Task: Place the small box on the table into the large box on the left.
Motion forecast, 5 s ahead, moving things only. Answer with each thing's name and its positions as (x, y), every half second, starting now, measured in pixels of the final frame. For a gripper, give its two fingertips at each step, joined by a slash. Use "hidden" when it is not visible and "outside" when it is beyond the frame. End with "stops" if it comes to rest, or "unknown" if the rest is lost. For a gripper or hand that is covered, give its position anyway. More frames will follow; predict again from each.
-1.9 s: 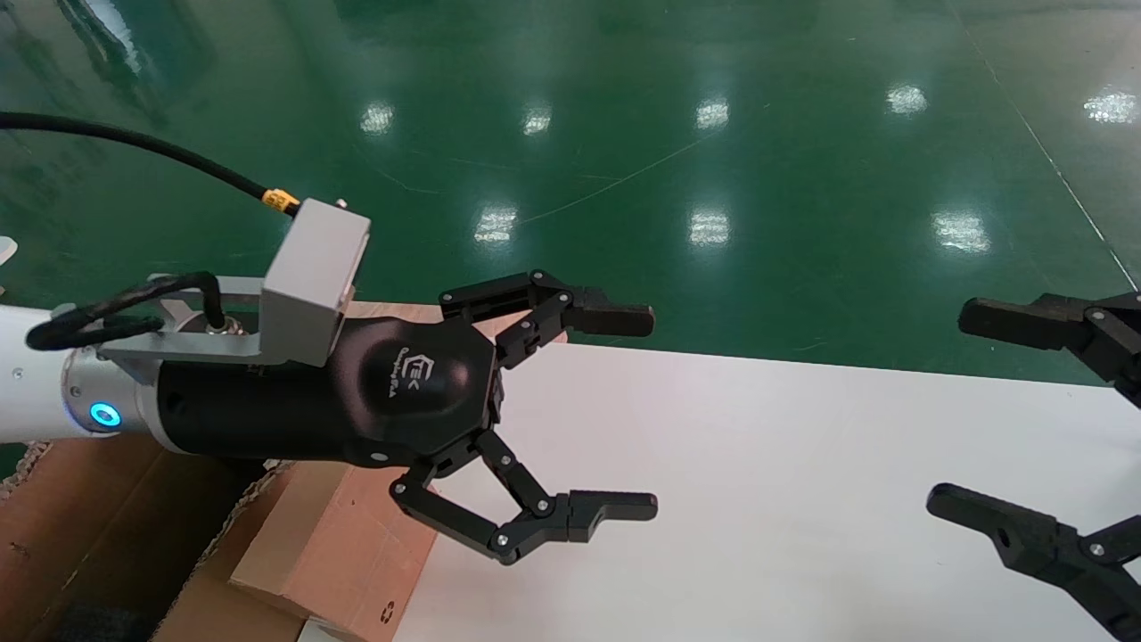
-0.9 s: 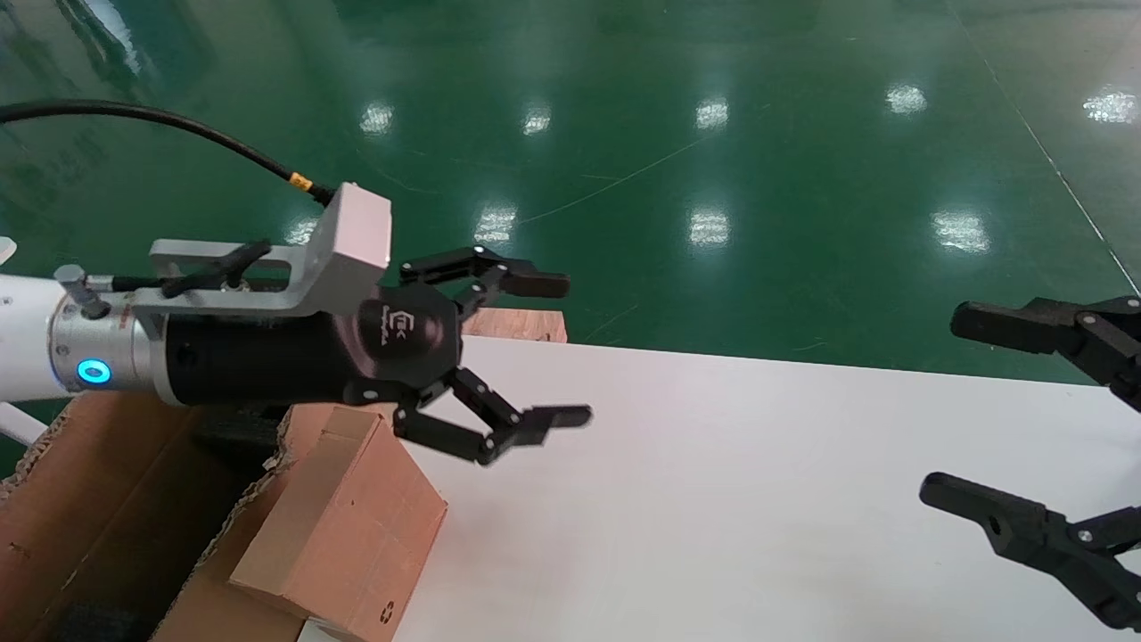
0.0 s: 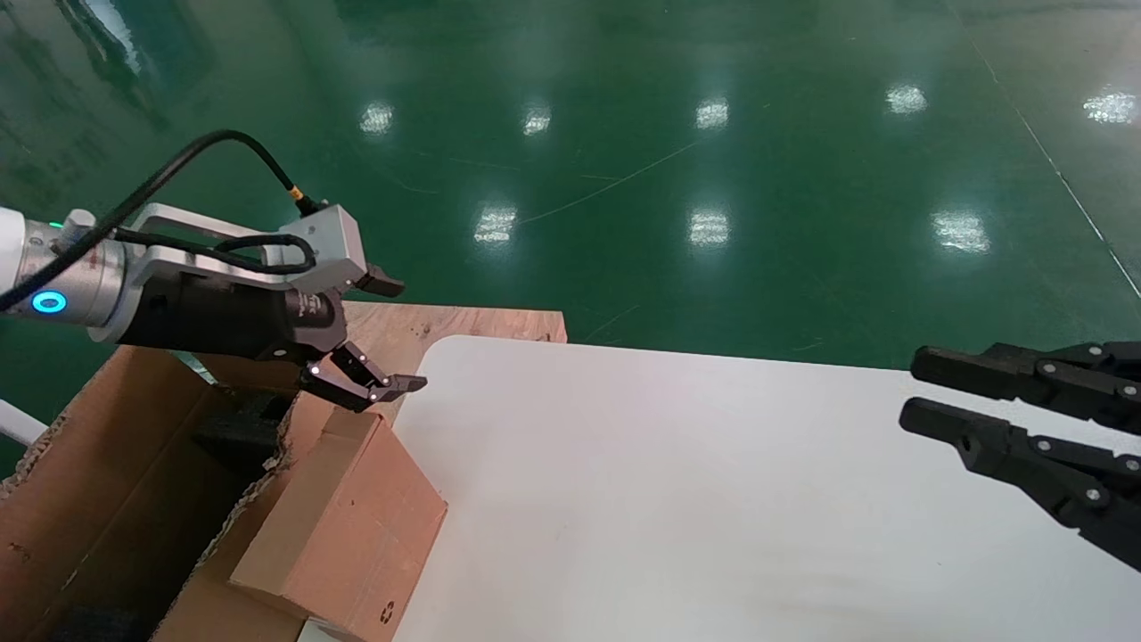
robot's left gripper: (451, 363)/(439, 283) (448, 366)/(435, 288) (453, 359)/(428, 294) (417, 388)/(388, 328) (411, 406)/(383, 344) (386, 462)/(365, 395) (359, 490)/(342, 420) (355, 507)/(339, 437) (358, 515)/(343, 445) (363, 523)/(347, 452) (363, 518)/(349, 456)

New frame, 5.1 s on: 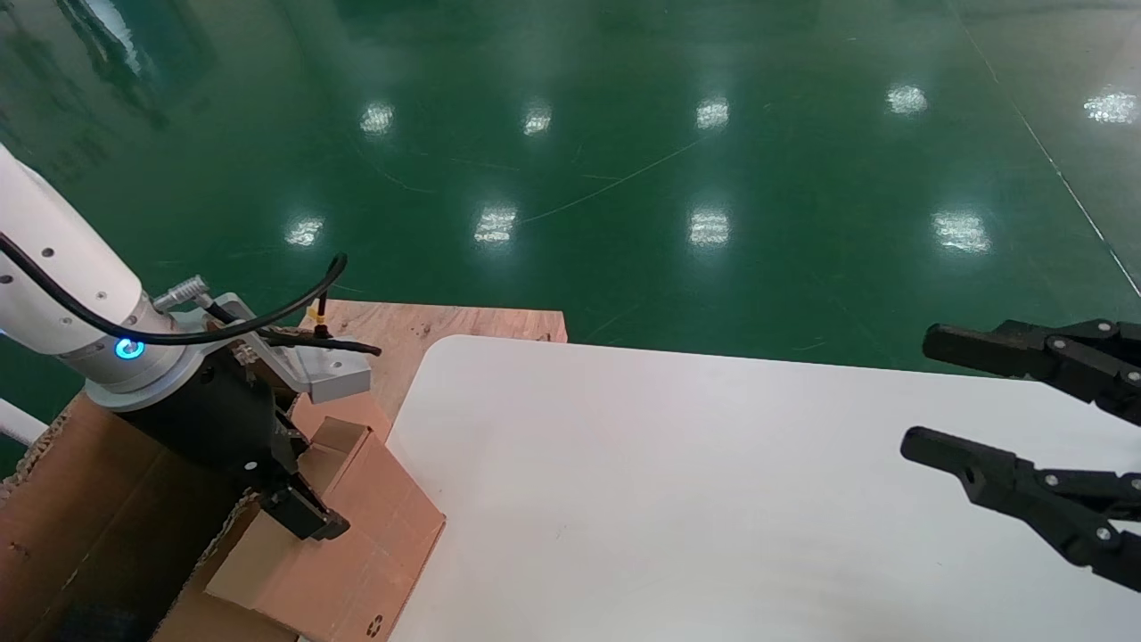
small brown cardboard box: (328, 537) (317, 551) (437, 268) (242, 51) (103, 205) (99, 351) (80, 413) (71, 437) (94, 443) (82, 458) (69, 484)
robot's left gripper: (363, 517)/(350, 457) (378, 480)/(369, 448) (431, 228)/(423, 215) (237, 5)/outside (72, 186)/(66, 179) (102, 305)/(97, 299) (99, 359)/(95, 353) (97, 388)/(92, 383) (117, 393)/(111, 389) (91, 415)/(85, 411) (70, 435)/(64, 432)

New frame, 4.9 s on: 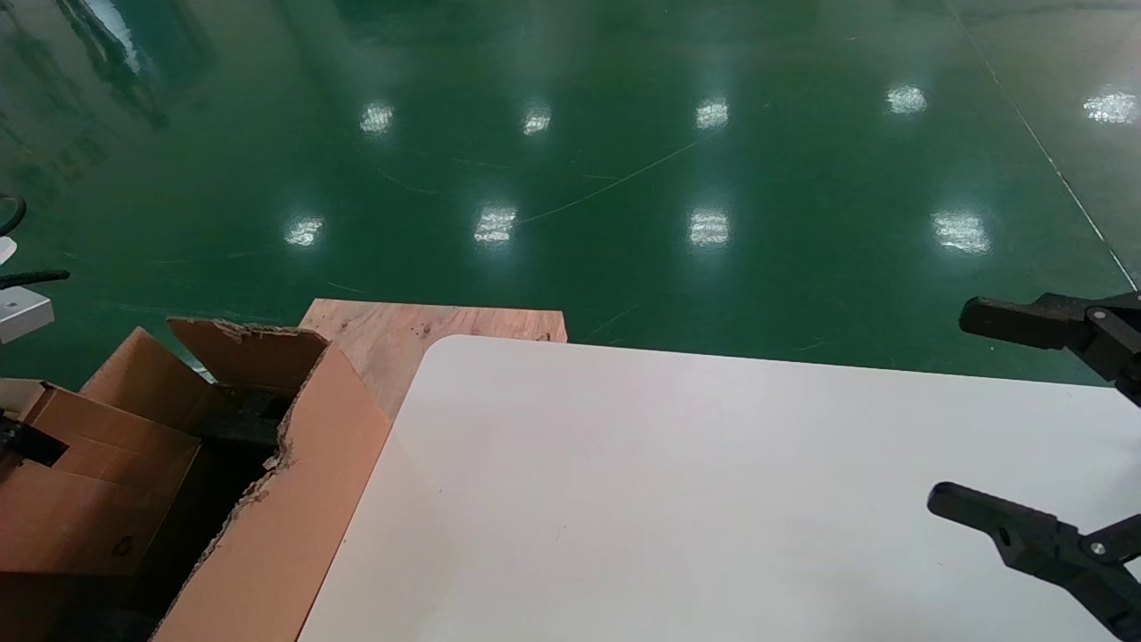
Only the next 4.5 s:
small brown cardboard box: (69, 480) (68, 501) (72, 500) (76, 500) (79, 503) (160, 540) (175, 545) (185, 547) stops
robot's left gripper: (73, 432)/(67, 429) (67, 448)/(61, 444) (70, 450)/(64, 446) (81, 449)/(74, 444) (86, 452)/(65, 439) (107, 441)/(63, 412) (230, 346)/(182, 303) (295, 308)/(249, 260) (379, 341)/(345, 289) (512, 398)/(493, 330)

